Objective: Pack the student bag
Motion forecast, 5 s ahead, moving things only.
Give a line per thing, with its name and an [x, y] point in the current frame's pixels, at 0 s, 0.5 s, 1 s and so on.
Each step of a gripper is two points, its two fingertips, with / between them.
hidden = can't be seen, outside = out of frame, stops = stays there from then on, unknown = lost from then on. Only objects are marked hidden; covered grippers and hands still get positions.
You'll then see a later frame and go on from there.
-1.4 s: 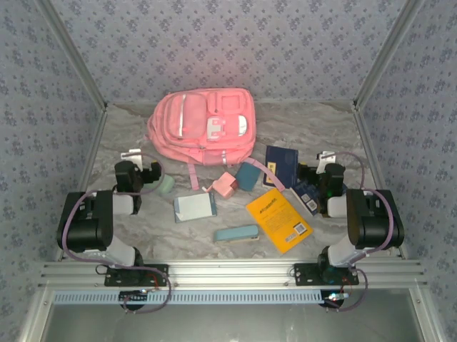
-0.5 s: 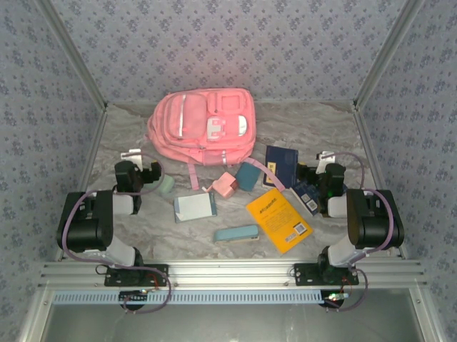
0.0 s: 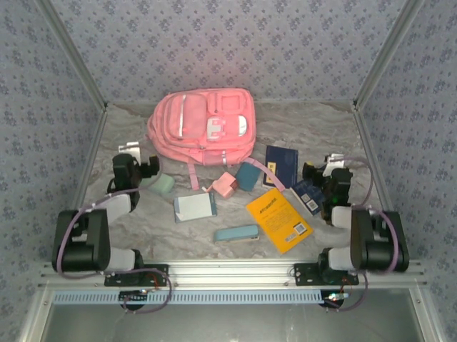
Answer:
pink backpack: [203, 126] [203, 126] [203, 126] [203, 126] [203, 126] [203, 126] [203, 127] [204, 125] [199, 122] [186, 145] [182, 151]
robot's left gripper: [128, 158]/[152, 156] [163, 136]/[191, 144] [149, 160]/[172, 148] [152, 132]/[166, 123] [168, 110]/[182, 105] [165, 119]/[186, 116] [173, 121]/[179, 121] [176, 116]/[176, 116] [179, 102]/[179, 102] [173, 121]/[173, 121] [190, 128]/[191, 125]
robot's right gripper: [309, 162]/[334, 165] [269, 136]/[297, 130] [269, 142]/[293, 146] [249, 162]/[270, 164] [254, 162]/[275, 165] [251, 166]/[272, 168] [249, 168]/[269, 170] [245, 164]/[262, 168] [233, 143]/[246, 149] [218, 117]/[229, 124] [240, 119]/[258, 126]

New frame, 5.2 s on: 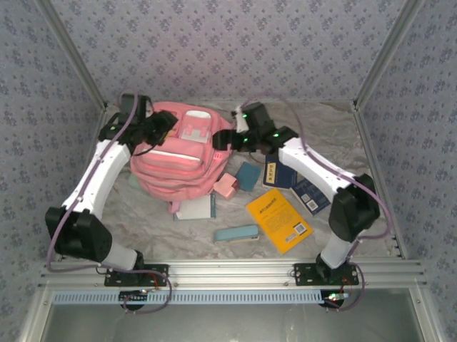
pink backpack: [182, 151] [182, 151] [182, 151] [182, 151] [181, 149] [193, 146] [216, 150] [226, 155] [226, 155] [226, 155] [230, 150]
mint green case: [151, 182] [151, 182] [151, 182] [151, 182] [151, 182] hidden [170, 183] stops
robot's left gripper: [169, 132]/[175, 122] [132, 161]/[139, 149] [134, 171]/[141, 159] [134, 171]/[140, 159] [133, 173]/[139, 161] [132, 173]/[139, 161] [153, 160]/[165, 152] [168, 162]/[181, 158] [162, 164]/[175, 160] stops
robot's right gripper: [215, 142]/[233, 142] [196, 167]/[212, 174] [196, 167]/[206, 177] [196, 176]/[206, 186] [197, 176]/[201, 181] [217, 147]/[217, 147] [262, 149]/[264, 152] [227, 159]/[242, 149] [216, 174]/[225, 157] [206, 177]/[214, 160] [213, 162]/[214, 161]

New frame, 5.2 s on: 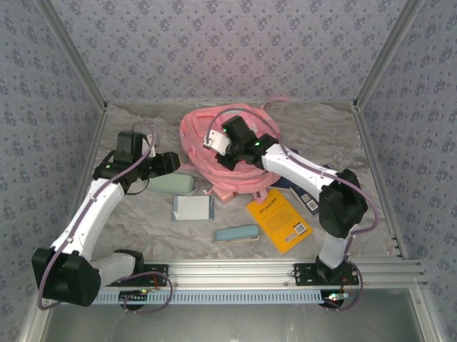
pink backpack: [231, 148] [245, 148] [246, 148] [245, 150] [245, 150] [245, 150] [243, 150] [238, 150] [233, 149] stops
robot's left gripper: [166, 165]/[178, 161] [188, 163]/[200, 165] [195, 163]/[204, 170] [202, 162]/[208, 173] [205, 159]/[211, 170] [209, 161]/[209, 161] [210, 166]/[210, 166] [215, 177]/[215, 177] [220, 186]/[220, 186] [221, 192]/[221, 192] [228, 192]/[228, 192]
robot's right gripper: [219, 154]/[219, 154] [240, 142]/[241, 142] [243, 142]/[244, 141] [246, 147]/[247, 147] [246, 148]/[246, 148] [246, 149]/[246, 149] [244, 150]/[244, 150] [237, 148]/[237, 148] [224, 148]/[224, 148] [220, 146]/[228, 140] [255, 147]/[263, 146]

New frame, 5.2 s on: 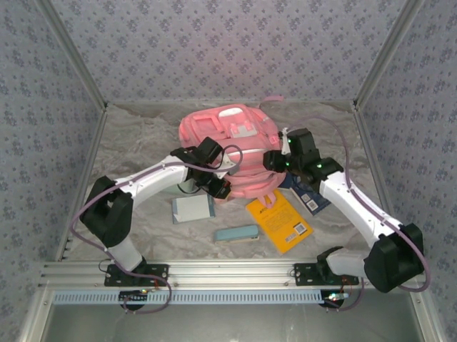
mint green case: [171, 183] [171, 183] [170, 183] [169, 183] [168, 183] [166, 183] [162, 182] [161, 182] [159, 182] stops
white and blue-grey notepad: [193, 209] [193, 209] [192, 209] [192, 209] [191, 210] [189, 210] [186, 211] [183, 213] [179, 215] stops
pink pencil sharpener: [222, 192] [222, 192] [220, 192] [218, 192] [217, 192] [215, 193] [211, 193] [208, 191] [205, 189] stops
robot's left gripper: [227, 195]/[227, 195] [226, 196]/[226, 196] [220, 194]/[220, 194] [217, 194]/[217, 194] [216, 193]/[216, 193] [214, 192]/[214, 192] [212, 191]/[212, 191] [214, 190]/[214, 190] [224, 186]/[224, 186] [225, 174]/[225, 174] [224, 192]/[224, 192]
robot's right gripper: [266, 158]/[277, 158] [269, 173]/[280, 179] [267, 160]/[277, 167] [245, 145]/[254, 140] [235, 153]/[240, 145] [233, 162]/[234, 159] [230, 155]/[230, 155] [219, 152]/[219, 152] [211, 148]/[212, 148] [221, 133]/[221, 133] [212, 141]/[225, 142]

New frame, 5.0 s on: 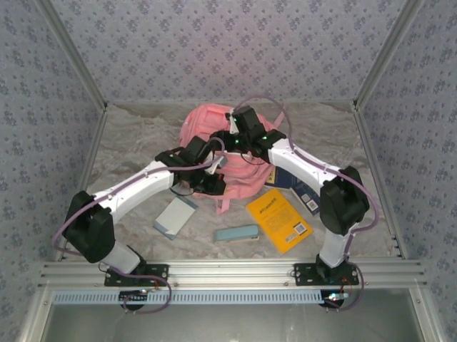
robot's left gripper: [224, 192]/[224, 192] [227, 195]/[234, 196] [195, 179]/[203, 180] [187, 186]/[195, 186] [186, 185]/[194, 185] [184, 186]/[193, 179] [189, 184]/[196, 175] [188, 174]/[193, 167] [186, 166]/[186, 166] [183, 160]/[183, 160] [177, 152]/[177, 152]
robot's right gripper: [212, 141]/[225, 142] [247, 139]/[260, 140] [228, 178]/[241, 176] [228, 192]/[239, 189] [229, 195]/[235, 192] [230, 196]/[230, 196] [230, 197]/[230, 197] [229, 198]/[229, 198] [234, 196]/[234, 196] [244, 192]/[244, 192] [261, 184]/[261, 184]

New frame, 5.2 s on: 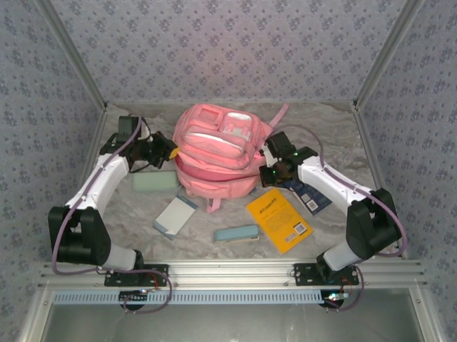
pink backpack: [221, 151] [222, 151] [224, 150] [226, 148] [226, 147] [226, 147] [224, 143] [221, 139] [217, 138] [214, 137] [213, 137]
robot's left gripper: [178, 149]/[178, 149] [178, 148]/[178, 148] [179, 145]/[179, 145] [189, 142]/[189, 142] [189, 137]/[189, 137] [189, 137]/[189, 137] [190, 137]/[190, 137] [194, 145]/[200, 138] [208, 134]/[219, 137] [210, 123]/[219, 123] [217, 132]/[224, 131]
robot's right gripper: [265, 180]/[265, 180] [270, 173]/[270, 173] [272, 156]/[278, 157] [273, 148]/[291, 156] [231, 147]/[238, 164] [219, 148]/[224, 166] [234, 144]/[240, 162] [252, 136]/[252, 137] [250, 131]/[251, 131] [247, 133]/[247, 134] [247, 135]/[247, 135]

